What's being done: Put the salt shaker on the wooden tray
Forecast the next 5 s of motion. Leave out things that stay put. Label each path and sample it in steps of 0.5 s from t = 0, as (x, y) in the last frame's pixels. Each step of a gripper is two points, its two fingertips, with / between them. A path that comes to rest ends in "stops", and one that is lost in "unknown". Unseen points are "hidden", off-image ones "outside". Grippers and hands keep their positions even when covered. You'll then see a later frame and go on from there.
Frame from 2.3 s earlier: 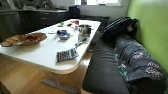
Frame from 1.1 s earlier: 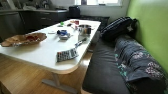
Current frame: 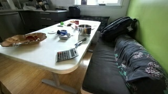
gripper: (45, 10)/(46, 11) (46, 13)/(51, 14) (44, 15)/(51, 16) (48, 18)/(56, 17) (52, 27)/(61, 25) (54, 29)/(62, 27) (60, 32)/(65, 29) (58, 36)/(61, 34) (59, 36)/(63, 34) (62, 37)/(65, 35) (63, 39)/(65, 37)

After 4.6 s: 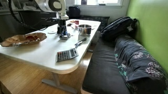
silver cylindrical salt shaker: (64, 38) (64, 38) (64, 38) (64, 38) (64, 38) (63, 39) (59, 33) (55, 28) (36, 24) (30, 27) (27, 31)
gripper: (62, 38)/(65, 36) (63, 38)/(65, 37) (65, 36)/(65, 36) (63, 37)/(65, 36) (60, 39)/(64, 36) (61, 40)/(63, 39) (61, 39)/(63, 38) (52, 29)/(54, 29) (31, 25)/(34, 25) (29, 27)/(32, 27) (25, 33)/(29, 32)

